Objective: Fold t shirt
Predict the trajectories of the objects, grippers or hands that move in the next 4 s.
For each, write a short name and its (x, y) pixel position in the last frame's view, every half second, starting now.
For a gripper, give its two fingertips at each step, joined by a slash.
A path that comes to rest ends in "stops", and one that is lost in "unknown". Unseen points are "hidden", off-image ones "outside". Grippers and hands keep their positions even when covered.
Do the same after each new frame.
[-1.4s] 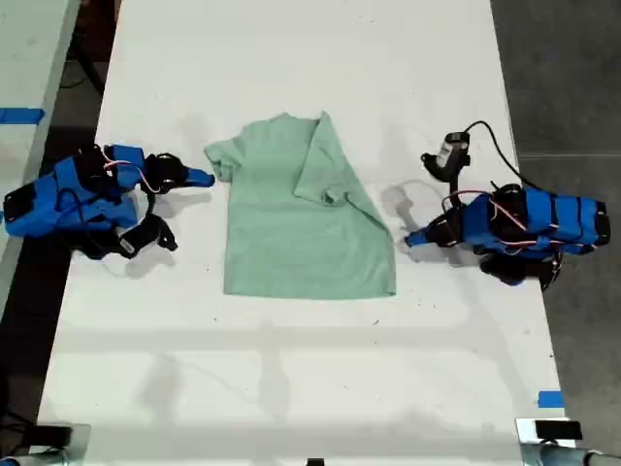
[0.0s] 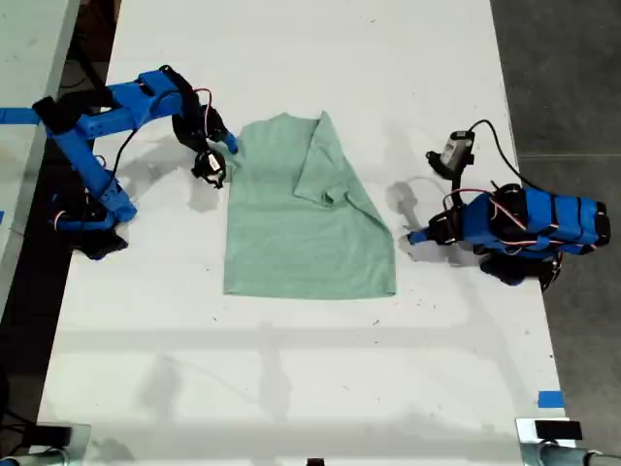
robot's left gripper: (213, 151)/(230, 148) (202, 164)/(203, 164) (238, 132)/(239, 132) (266, 186)/(282, 187) (271, 175)/(273, 175) (202, 241)/(202, 241) (204, 243)/(204, 243) (210, 231)/(211, 231) (214, 222)/(218, 220)

